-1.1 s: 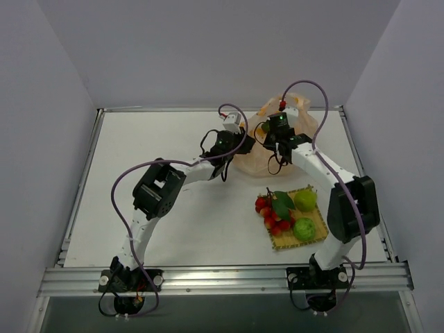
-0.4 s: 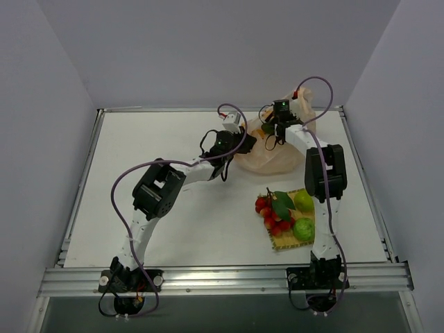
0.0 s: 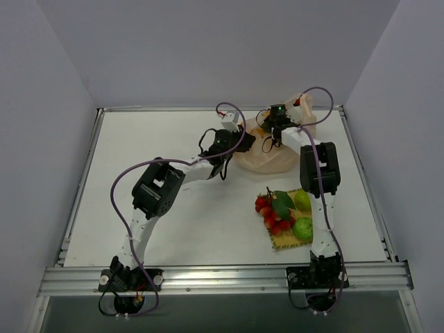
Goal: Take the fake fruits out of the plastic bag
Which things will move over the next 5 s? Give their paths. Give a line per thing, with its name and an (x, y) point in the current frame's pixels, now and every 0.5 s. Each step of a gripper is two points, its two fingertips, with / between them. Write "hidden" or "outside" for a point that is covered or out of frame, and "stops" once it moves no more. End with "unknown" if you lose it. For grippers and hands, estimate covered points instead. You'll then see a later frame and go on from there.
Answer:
translucent orange plastic bag: (276, 137) (278, 136) (286, 130) (300, 125) (291, 127) (283, 129) stops
green and orange mango: (271, 126) hidden (295, 103) (309, 133) hidden (314, 210) (315, 211) (314, 211) (311, 212) stops
left gripper: (254, 136)/(256, 139) (255, 134)/(257, 137) (261, 125)/(263, 128) (269, 113)/(279, 123) (267, 105)/(281, 121) (257, 110)/(278, 124) (264, 120)/(284, 134) (271, 128)/(290, 141) (274, 132)/(292, 145) (277, 135)/(294, 148) (276, 136)/(293, 150)
right gripper: (264, 128)/(273, 117) (268, 130)/(277, 118) (277, 119)/(292, 99) (296, 146)/(317, 124) (306, 193)/(321, 173) (306, 206)/(320, 190) (309, 212)/(316, 197) (310, 216)/(314, 200) (309, 218)/(312, 203) (308, 220)/(311, 203) (316, 203)/(316, 185)

